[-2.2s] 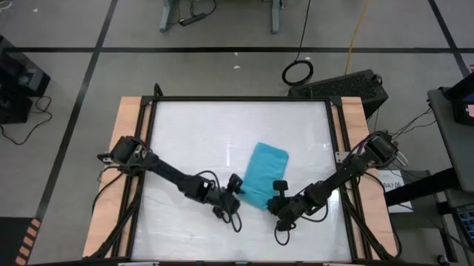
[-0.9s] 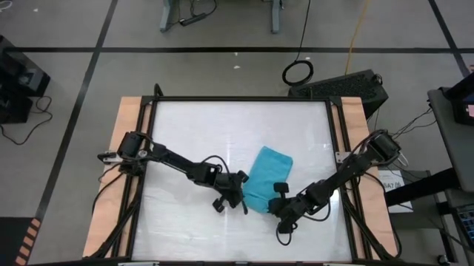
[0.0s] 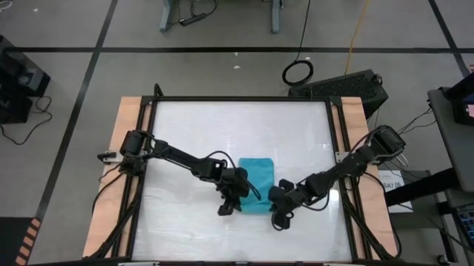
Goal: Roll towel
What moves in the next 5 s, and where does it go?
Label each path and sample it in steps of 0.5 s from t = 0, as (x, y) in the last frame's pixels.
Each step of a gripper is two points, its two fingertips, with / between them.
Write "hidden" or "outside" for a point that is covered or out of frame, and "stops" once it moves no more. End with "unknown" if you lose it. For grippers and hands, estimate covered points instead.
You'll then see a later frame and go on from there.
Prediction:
robot's left gripper: (240, 211)/(240, 211) (238, 212)/(238, 212) (239, 209)/(239, 209) (240, 206)/(240, 206) (240, 205)/(240, 207) (244, 191)/(242, 197) (246, 201)/(243, 206) (248, 193)/(242, 203) (246, 194)/(243, 198) (245, 205)/(244, 206) (245, 202)/(245, 203)
robot's right gripper: (271, 210)/(271, 210) (272, 211)/(273, 205) (282, 215)/(278, 205) (275, 214)/(270, 207) (272, 205)/(268, 198) (270, 201)/(270, 200) (270, 202)/(270, 202) (270, 203)/(270, 203) (270, 203)/(270, 203) (273, 206)/(273, 206) (277, 202)/(277, 202)

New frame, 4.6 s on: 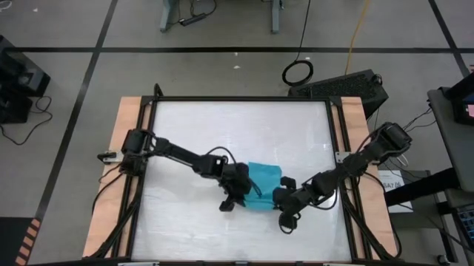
robot's left gripper: (245, 205)/(245, 206) (244, 203)/(244, 203) (242, 203)/(242, 204) (243, 199)/(243, 200) (242, 198)/(243, 198) (243, 198)/(243, 198) (244, 196)/(244, 198) (249, 193)/(245, 202) (252, 193)/(248, 200) (255, 191)/(248, 198) (254, 180)/(248, 187)
robot's right gripper: (274, 207)/(274, 207) (277, 202)/(277, 201) (279, 207)/(278, 199) (280, 207)/(277, 200) (273, 208)/(270, 202) (273, 203)/(271, 197) (273, 198)/(273, 198) (273, 201)/(273, 201) (273, 204)/(273, 204) stops

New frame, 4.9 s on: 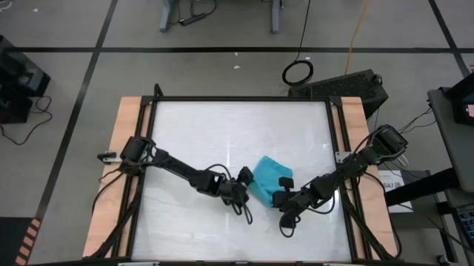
teal towel: (269, 182) (268, 182) (267, 184) (265, 190) (263, 197) (262, 197) (261, 195) (261, 194) (263, 196) stops
robot's left gripper: (254, 181)/(247, 189) (252, 188)/(247, 192) (243, 198)/(242, 198) (241, 210)/(241, 211) (246, 212)/(246, 212) (245, 211)/(245, 212) (246, 210)/(245, 212) (251, 195)/(246, 206) (254, 201)/(248, 210) (250, 207)/(244, 215) (251, 205)/(245, 213)
robot's right gripper: (272, 206)/(272, 206) (272, 206)/(272, 206) (275, 206)/(275, 204) (279, 211)/(276, 200) (279, 225)/(277, 214) (276, 215)/(275, 204) (273, 204)/(273, 203) (275, 205)/(275, 205) (274, 214)/(274, 213) stops

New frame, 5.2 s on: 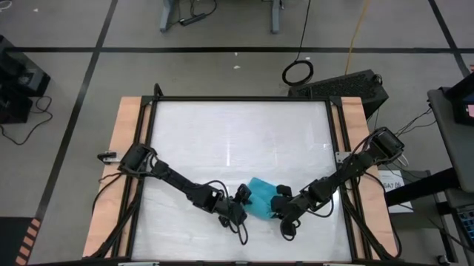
teal towel: (263, 199) (261, 188) (253, 171) (249, 174) (247, 176) (247, 178) (247, 177) (247, 176) (247, 174) (249, 176) (244, 181)
robot's left gripper: (252, 200)/(246, 208) (241, 194)/(241, 194) (238, 181)/(237, 181) (231, 183)/(231, 183) (231, 186)/(231, 186) (231, 187)/(231, 187) (233, 187)/(233, 187) (234, 186)/(234, 187) (238, 181)/(236, 188) (240, 181)/(236, 192) (233, 183)/(230, 192)
robot's right gripper: (271, 216)/(271, 216) (267, 207)/(267, 206) (259, 184)/(259, 184) (254, 180)/(254, 180) (259, 185)/(259, 184) (268, 194)/(267, 184) (264, 196)/(261, 187) (258, 187)/(256, 179) (256, 182)/(256, 176) (255, 183)/(255, 182) (256, 190)/(255, 189)

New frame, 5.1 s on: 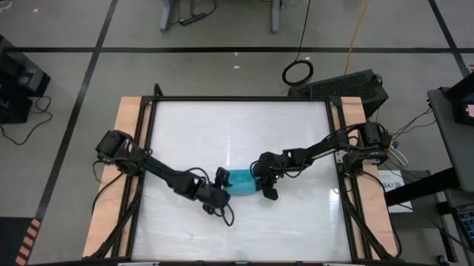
teal towel: (243, 182) (244, 182) (245, 183) (247, 180) (244, 175) (243, 174) (239, 172) (240, 173) (242, 174) (245, 175) (247, 176)
robot's left gripper: (233, 185)/(229, 194) (233, 183)/(229, 193) (235, 186)/(234, 189) (232, 185)/(232, 186) (232, 181)/(232, 182) (232, 182)/(231, 183) (230, 172)/(229, 181) (233, 170)/(230, 182) (231, 175)/(229, 186) (232, 171)/(230, 183) (219, 156)/(219, 168)
robot's right gripper: (255, 190)/(255, 189) (255, 190)/(255, 189) (256, 192)/(256, 191) (264, 189)/(261, 176) (259, 188)/(257, 178) (256, 178)/(255, 170) (254, 175)/(254, 174) (254, 178)/(254, 176) (254, 178)/(254, 176) (263, 178)/(263, 170) (280, 179)/(278, 168)

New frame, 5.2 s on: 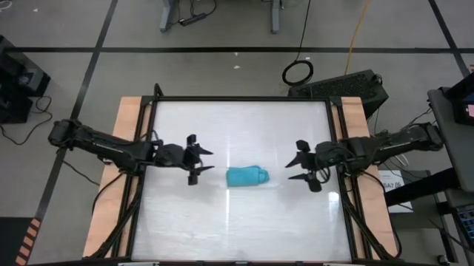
robot's left gripper: (215, 154)/(215, 166) (203, 150)/(205, 161) (198, 147)/(201, 158) stops

